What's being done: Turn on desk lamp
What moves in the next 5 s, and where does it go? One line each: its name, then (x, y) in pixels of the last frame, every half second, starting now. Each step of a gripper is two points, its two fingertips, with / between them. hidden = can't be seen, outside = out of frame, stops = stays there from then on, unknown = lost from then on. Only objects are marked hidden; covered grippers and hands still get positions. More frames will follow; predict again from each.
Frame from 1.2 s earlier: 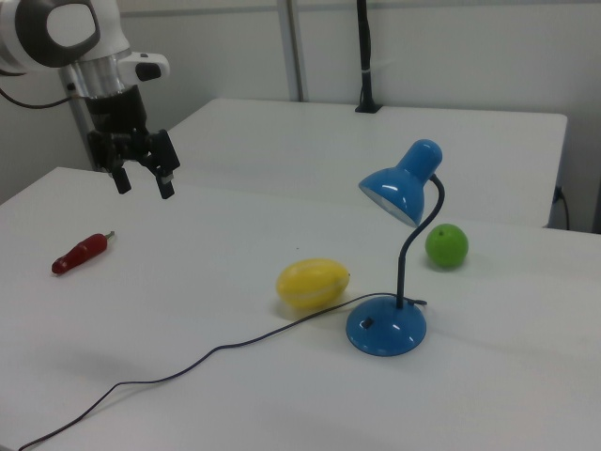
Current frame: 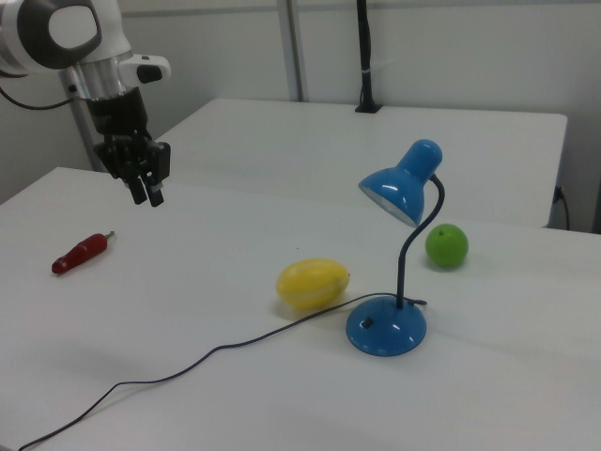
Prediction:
gripper: (171, 206)/(156, 204) (166, 206)/(166, 206) (207, 232)/(207, 232) (250, 275)/(249, 275) (303, 320)/(303, 320) (346, 332)/(346, 332) (371, 325)/(370, 324) (380, 320)/(380, 319) (383, 319)/(383, 319) stops

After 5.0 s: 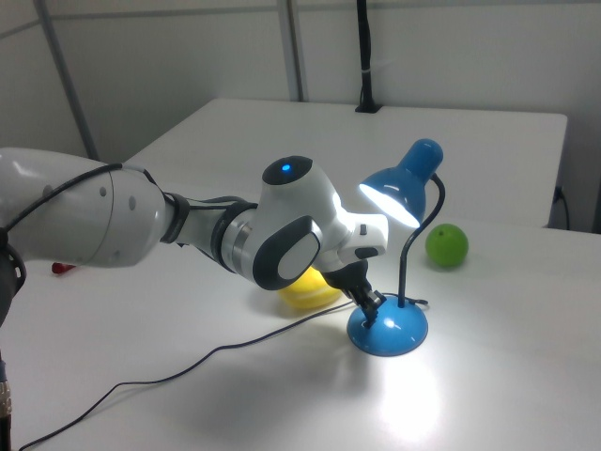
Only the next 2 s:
gripper: (386, 318)/(386, 318) (322, 299)/(322, 299) (230, 247)/(229, 247) (177, 196)/(175, 196) (185, 191)/(158, 186)

